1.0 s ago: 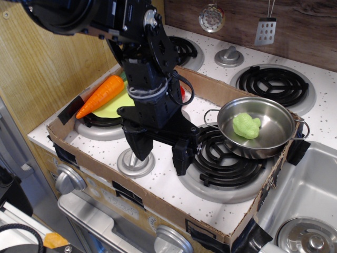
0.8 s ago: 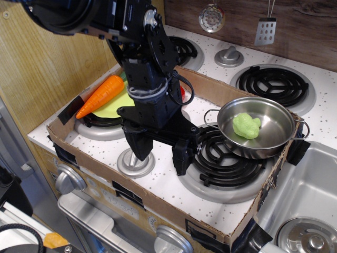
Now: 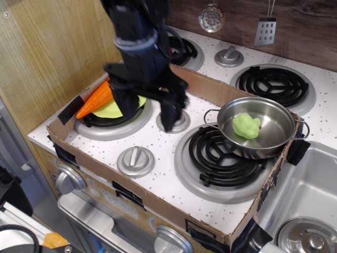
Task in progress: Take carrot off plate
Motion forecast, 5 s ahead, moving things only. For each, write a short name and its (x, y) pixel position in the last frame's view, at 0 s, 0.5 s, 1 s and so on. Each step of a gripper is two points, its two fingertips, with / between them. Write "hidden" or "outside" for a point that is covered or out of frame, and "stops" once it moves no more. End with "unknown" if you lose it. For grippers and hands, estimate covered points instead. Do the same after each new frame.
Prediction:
orange toy carrot: (104, 94) (104, 94) (104, 94) (105, 94) (113, 95) (113, 99) (110, 96) (117, 86) (135, 116) (123, 134) (109, 148)
black robot gripper: (129, 117)/(168, 130) (116, 95)/(152, 106) (108, 79)/(140, 89) (105, 82)/(135, 91) (105, 94)/(133, 103) (105, 101)/(132, 110) (102, 99)/(122, 105) (106, 98)/(132, 96) (122, 128)/(146, 115) (111, 148)/(134, 133) (101, 162)/(123, 147)

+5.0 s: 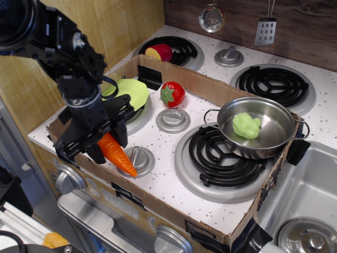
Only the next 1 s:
orange toy carrot: (109, 148) (100, 152) (92, 152)
black robot gripper: (101, 162)/(123, 147) (89, 149)/(124, 131) (79, 129)/(122, 114)

